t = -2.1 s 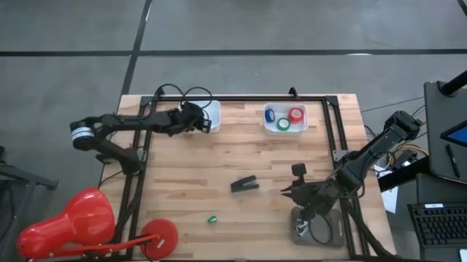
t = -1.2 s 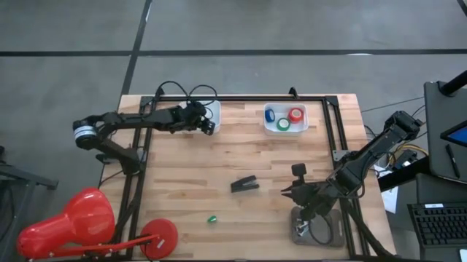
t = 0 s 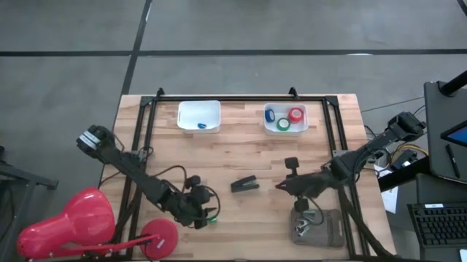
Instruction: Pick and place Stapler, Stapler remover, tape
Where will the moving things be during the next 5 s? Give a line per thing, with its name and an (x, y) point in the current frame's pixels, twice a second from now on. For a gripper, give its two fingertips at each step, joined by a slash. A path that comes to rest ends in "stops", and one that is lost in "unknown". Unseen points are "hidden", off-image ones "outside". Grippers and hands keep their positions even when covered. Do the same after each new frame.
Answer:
robot's left gripper: (214, 197)/(216, 209) (215, 200)/(218, 212) (212, 209)/(215, 221) (216, 216)/(218, 227) (214, 215)/(216, 225) (213, 214)/(215, 220) (218, 198)/(219, 202) (218, 154)/(221, 157) (207, 116)/(211, 117) (201, 113)/(205, 114) (202, 118)/(206, 120)
robot's right gripper: (276, 187)/(276, 187) (286, 166)/(286, 166) (293, 157)/(293, 157) (293, 161)/(293, 161) stops

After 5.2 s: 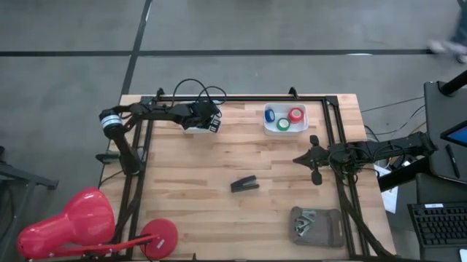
black stapler: (244, 184) (244, 184) (244, 184) (244, 184) (244, 184) (244, 184) (243, 184) (238, 178) (218, 154) hidden hidden
robot's left gripper: (201, 117)/(206, 119) (206, 113)/(214, 117) (244, 154)/(247, 165) (257, 175)/(260, 185) (256, 181)/(258, 190) (250, 182)/(252, 190) (249, 183)/(250, 187) (248, 181)/(248, 183) (227, 154)/(228, 156) (206, 121)/(207, 123) (203, 110)/(204, 111)

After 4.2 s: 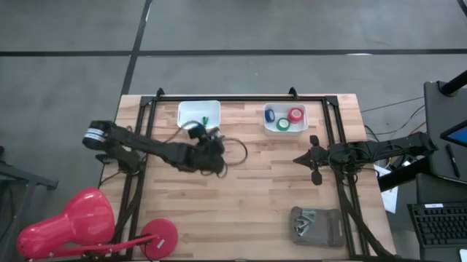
black stapler: (210, 145) hidden hidden hidden hidden (200, 118) stops
robot's left gripper: (217, 138)/(218, 140) (204, 116)/(205, 117) (201, 110)/(202, 111) (200, 111)/(202, 113) (229, 136)/(229, 136) (215, 150)/(215, 150) (195, 154)/(195, 154) (188, 154)/(188, 155) stops

